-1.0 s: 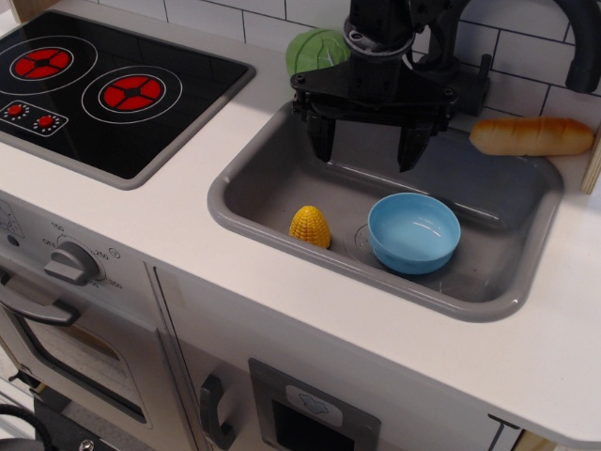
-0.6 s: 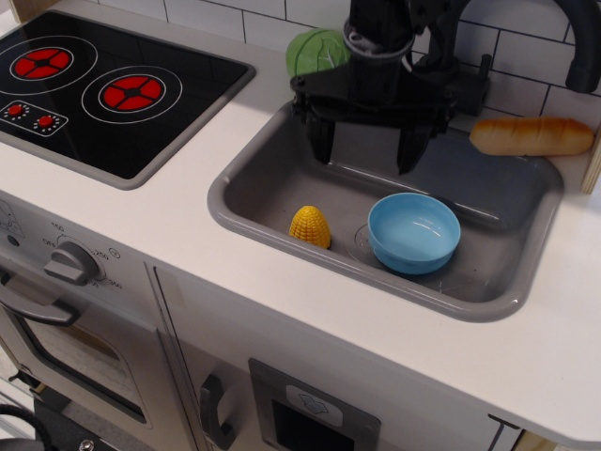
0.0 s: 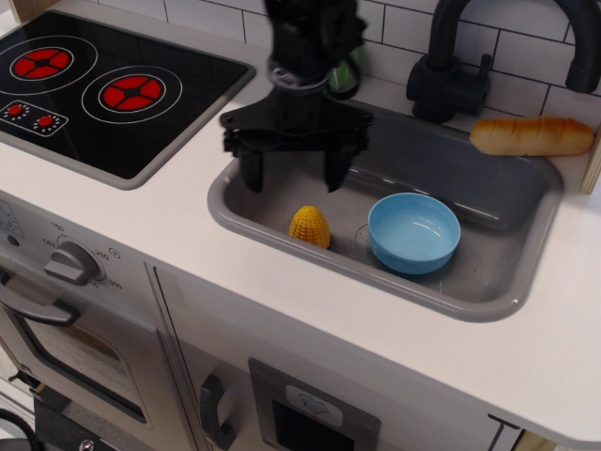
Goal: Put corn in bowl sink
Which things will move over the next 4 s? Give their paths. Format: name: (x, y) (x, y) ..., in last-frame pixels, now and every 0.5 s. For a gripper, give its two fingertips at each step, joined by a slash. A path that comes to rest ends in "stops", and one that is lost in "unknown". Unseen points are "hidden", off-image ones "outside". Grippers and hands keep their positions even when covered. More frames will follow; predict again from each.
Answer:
yellow toy corn: (309, 230) (309, 230) (309, 230) (310, 230) (307, 228) (326, 228) (363, 230) (400, 232) (423, 241)
black robot gripper: (255, 192)/(332, 192) (267, 210)/(339, 203) (268, 217)/(335, 206) (278, 233)/(331, 224) (286, 237)/(329, 230) (305, 232)/(352, 224) (343, 227)/(397, 215) (380, 222)/(443, 207) (388, 215)/(454, 200)

